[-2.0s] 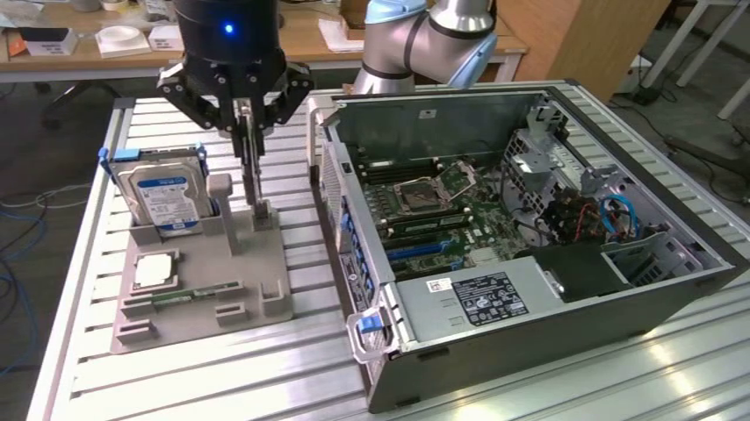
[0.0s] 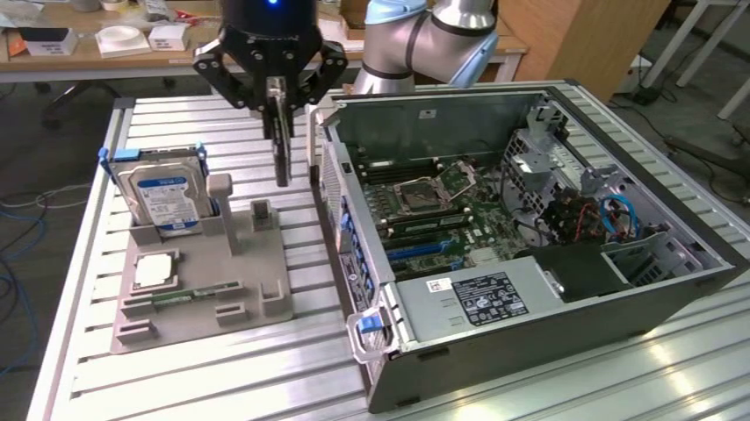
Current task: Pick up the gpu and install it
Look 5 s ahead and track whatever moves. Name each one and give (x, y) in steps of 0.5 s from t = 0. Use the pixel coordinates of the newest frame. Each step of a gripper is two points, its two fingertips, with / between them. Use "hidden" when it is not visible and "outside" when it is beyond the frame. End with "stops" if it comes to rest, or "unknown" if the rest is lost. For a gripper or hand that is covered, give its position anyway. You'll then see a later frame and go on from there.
graphics card: (280, 131) (306, 130) (325, 129) (340, 127) (357, 126) (373, 125) (387, 125) (401, 124) (415, 125) (432, 126) (447, 125)
gripper: (287, 136)/(270, 137) (306, 134)/(291, 135) (324, 133)/(309, 134) (339, 131)/(323, 132) (355, 130)/(341, 131) (371, 128)/(356, 129) (383, 127)/(369, 128) (398, 126)/(385, 127) (414, 127)/(400, 128) (429, 130)/(415, 131) (441, 131)/(428, 132)

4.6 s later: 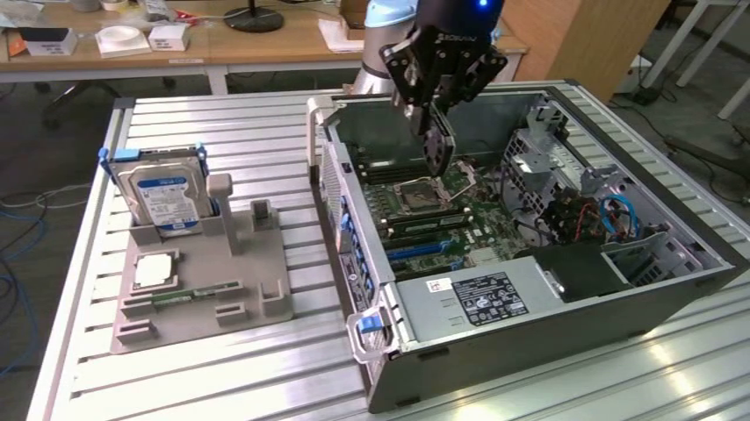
graphics card: (435, 126) (450, 125) (462, 124) (474, 122) (487, 120) (499, 118) (507, 117) stops
gripper: (431, 131)/(418, 132) (444, 130)/(431, 131) (459, 129)/(447, 130) (473, 127)/(461, 128) (488, 126)/(476, 127) (502, 125)/(491, 125) (510, 124)/(499, 125) stops

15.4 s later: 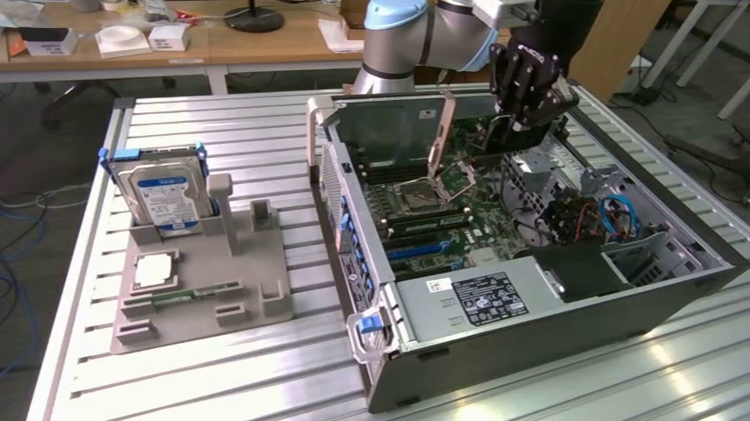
graphics card: (491, 134) (490, 135) (488, 140) (486, 145) (482, 151) (477, 154) (471, 157) (467, 159) (463, 160) (459, 162) (457, 163)
gripper: (500, 134)/(507, 142) (500, 134)/(507, 142) (498, 139)/(505, 147) (496, 145)/(503, 153) (493, 150)/(500, 159) (490, 153)/(496, 162) (481, 157)/(487, 166) (475, 158)/(481, 167) (471, 157)/(477, 166) (467, 159)/(473, 167) (465, 161)/(471, 170)

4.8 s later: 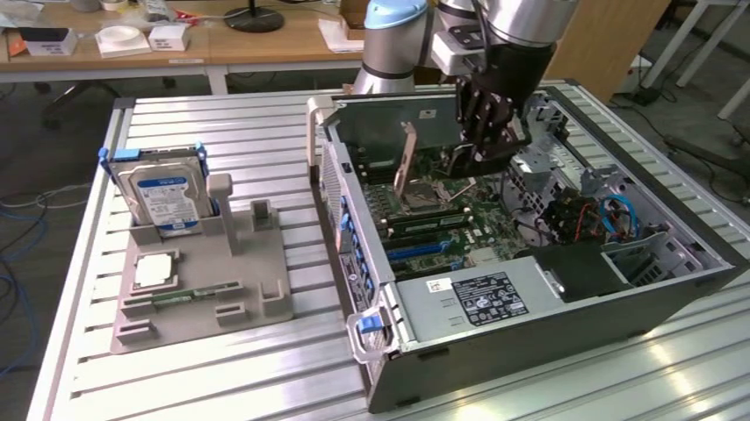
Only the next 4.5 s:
graphics card: (457, 163) (456, 165) (455, 166) (454, 168) (453, 170) (450, 174) (446, 178) (443, 182) (439, 186) (439, 188)
gripper: (465, 160)/(471, 169) (465, 163)/(471, 172) (464, 165)/(470, 174) (463, 166)/(469, 175) (462, 168)/(468, 177) (460, 170)/(465, 179) (458, 173)/(464, 182) (454, 178)/(460, 187) (450, 183)/(455, 192) (448, 184)/(454, 193)

